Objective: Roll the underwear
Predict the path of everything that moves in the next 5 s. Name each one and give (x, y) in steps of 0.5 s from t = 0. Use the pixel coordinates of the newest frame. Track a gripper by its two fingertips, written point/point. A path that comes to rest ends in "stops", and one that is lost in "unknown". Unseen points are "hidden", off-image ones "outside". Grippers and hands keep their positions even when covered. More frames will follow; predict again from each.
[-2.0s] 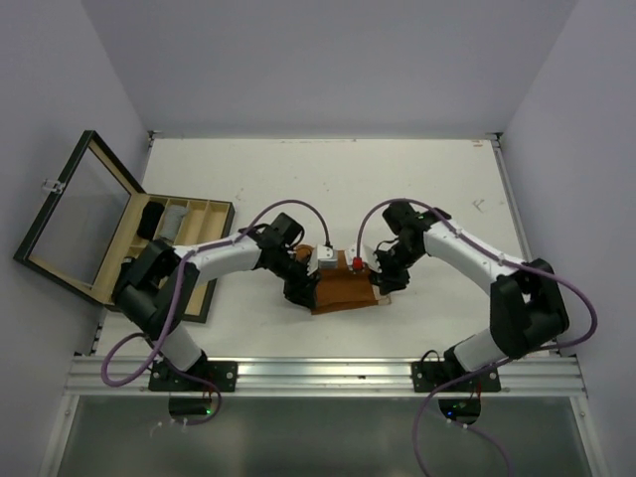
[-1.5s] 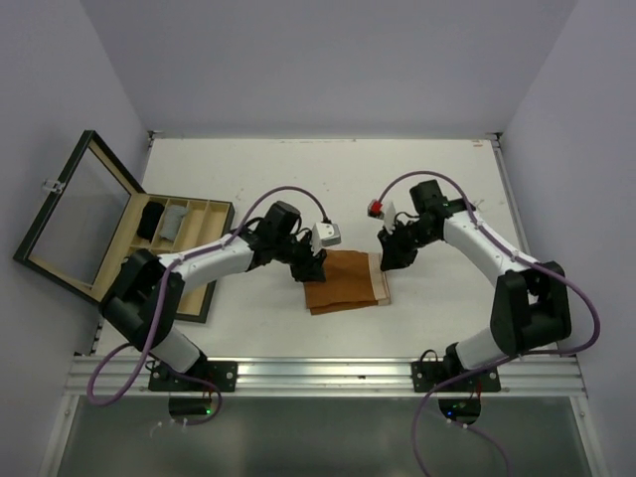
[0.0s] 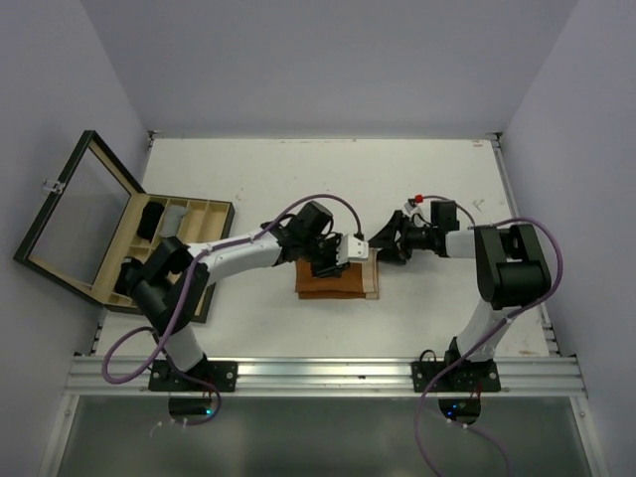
robot's left gripper: (341, 267)/(341, 275) (361, 281)/(360, 291) (370, 282)/(370, 292) (376, 285)/(376, 285) (376, 291)/(376, 293) stops
robot's right gripper: (365, 244)/(373, 255) (364, 242)/(371, 256) (363, 241)/(369, 256) (363, 241)/(369, 256) (363, 241)/(370, 256) (360, 244)/(368, 259) (354, 226)/(361, 242) (354, 227)/(361, 242) (362, 228)/(376, 240) (367, 222)/(370, 225) (353, 247)/(356, 250)

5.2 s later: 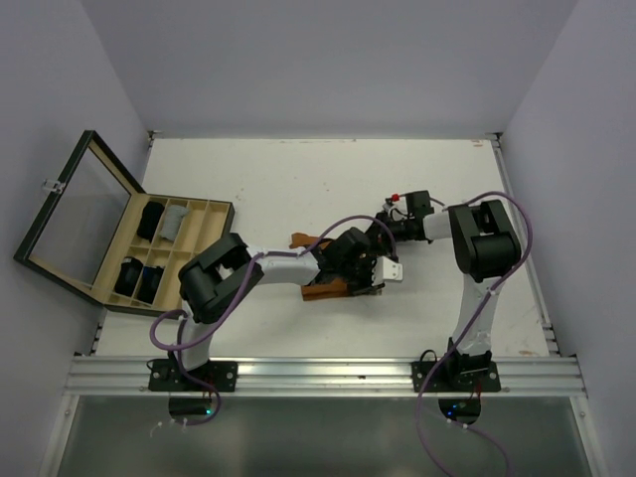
brown underwear with beige waistband: (336, 267) (334, 265) (335, 266) (336, 266) (337, 266) (336, 263) (333, 259) (330, 256) stops
robot's left gripper: (376, 290)/(376, 294) (345, 235)/(348, 242) (323, 245)/(327, 246) (312, 236)/(315, 238) (321, 234)/(326, 236) (316, 228)/(328, 233) (309, 232)/(317, 248) (311, 268)/(320, 276) (300, 236)/(313, 255) (307, 221)/(322, 236) (309, 246)/(322, 258)
robot's right gripper: (352, 247)/(354, 250) (352, 247)/(354, 250) (352, 247)/(355, 251) (354, 246)/(359, 251) (351, 234)/(357, 241) (353, 233)/(361, 238) (347, 248)/(358, 245) (344, 265)/(356, 274) (351, 244)/(363, 244) (340, 244)/(351, 257) (341, 238)/(349, 252)

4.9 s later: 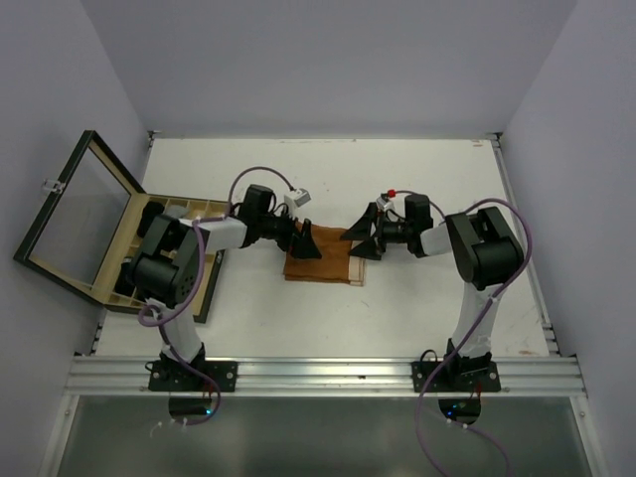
robot's left gripper: (308, 243)/(322, 255) (330, 251)/(339, 263) (315, 235)/(322, 242) (344, 269)/(349, 272) (358, 289)/(362, 291) (358, 282)/(362, 283) (358, 282)/(362, 284) (358, 282)/(362, 284) (357, 282)/(361, 284) (356, 281)/(360, 282) (355, 277)/(360, 278)
robot's right gripper: (341, 238)/(349, 252) (343, 241)/(352, 256) (344, 245)/(354, 259) (346, 242)/(352, 261) (345, 235)/(350, 257) (345, 226)/(349, 244) (347, 227)/(347, 228) (346, 238)/(346, 239) (346, 241)/(346, 241) (342, 229)/(347, 239) (343, 224)/(347, 235)

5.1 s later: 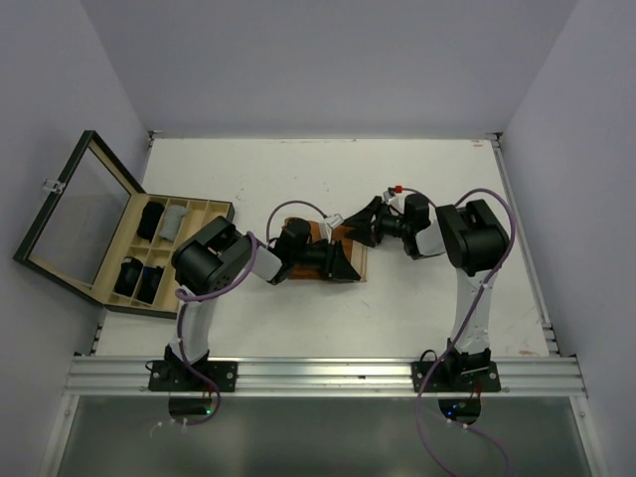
brown underwear with beige waistband: (326, 251) (327, 252) (328, 252) (328, 255) (329, 258) (331, 261) (330, 261) (328, 260) (327, 266) (330, 283) (334, 293)
robot's left gripper: (356, 277)/(360, 278) (366, 268)/(374, 274) (340, 243)/(347, 261) (304, 257)/(306, 270) (301, 262)/(299, 281) (330, 273)/(327, 285) (342, 275)/(337, 290) (356, 296)/(353, 307) (340, 306)/(337, 313) (305, 258)/(303, 277) (298, 288)/(301, 294)
robot's right gripper: (343, 224)/(347, 235) (349, 206)/(352, 217) (344, 211)/(350, 212) (350, 267)/(354, 267) (349, 280)/(354, 279) (345, 256)/(348, 255) (356, 278)/(360, 276) (353, 288)/(357, 288) (346, 243)/(349, 242) (352, 299)/(354, 299) (340, 275)/(344, 272)

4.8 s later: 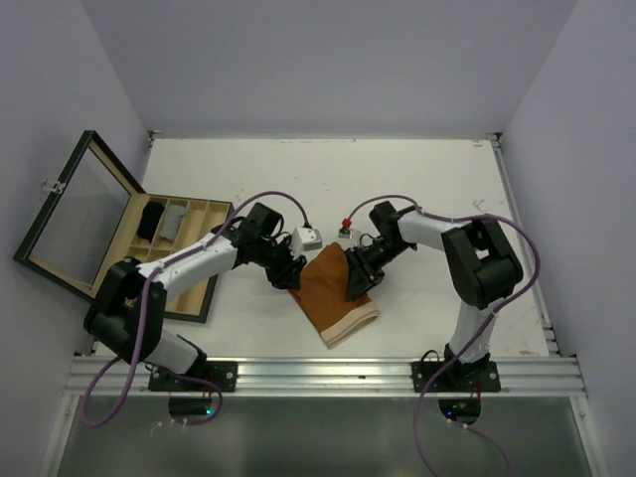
brown underwear with beige waistband: (333, 294) (337, 289) (336, 254) (332, 240) (330, 249) (329, 253) (328, 253) (328, 253) (324, 260) (330, 269) (332, 265)
robot's left gripper: (297, 279)/(300, 287) (306, 273)/(309, 277) (340, 208)/(347, 223) (293, 204)/(306, 215) (277, 224)/(292, 231) (275, 238)/(285, 243) (277, 242)/(284, 244) (283, 245)/(283, 245) (279, 250)/(279, 250) (288, 250)/(288, 250) (303, 274)/(303, 274)
robot's right gripper: (346, 298)/(351, 297) (340, 259)/(345, 257) (357, 254)/(362, 254) (333, 258)/(338, 258) (322, 250)/(329, 252) (302, 253)/(309, 256) (295, 259)/(298, 261) (294, 260)/(297, 261) (302, 259)/(306, 262) (310, 282)/(315, 285) (314, 270)/(319, 273)

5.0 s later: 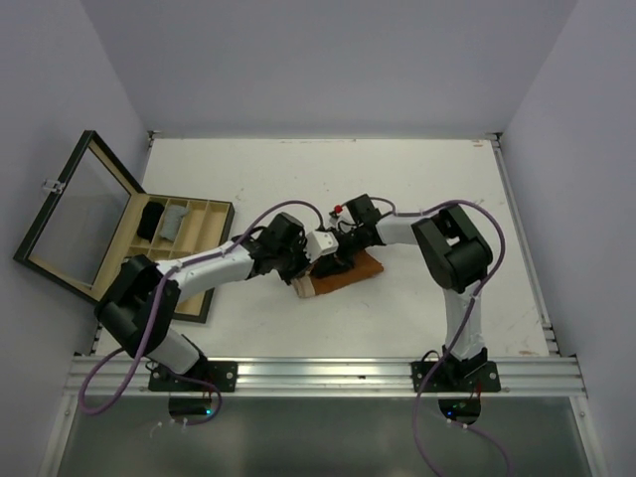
brown underwear with beige waistband: (332, 265) (330, 250) (329, 241) (329, 241) (329, 241) (324, 236) stops
robot's left gripper: (303, 273)/(303, 273) (312, 271)/(312, 271) (310, 259)/(310, 259) (309, 259)/(309, 259) (309, 259)/(309, 259) (305, 257)/(305, 257) (305, 256)/(305, 256) (306, 256)/(306, 256) (317, 270)/(317, 270) (316, 271)/(316, 271) (309, 261)/(309, 261)
robot's right gripper: (313, 272)/(318, 275) (337, 266)/(343, 269) (332, 264)/(338, 267) (327, 263)/(330, 267) (317, 266)/(317, 266) (321, 256)/(321, 256) (314, 259)/(315, 259) (312, 266)/(313, 267) stops

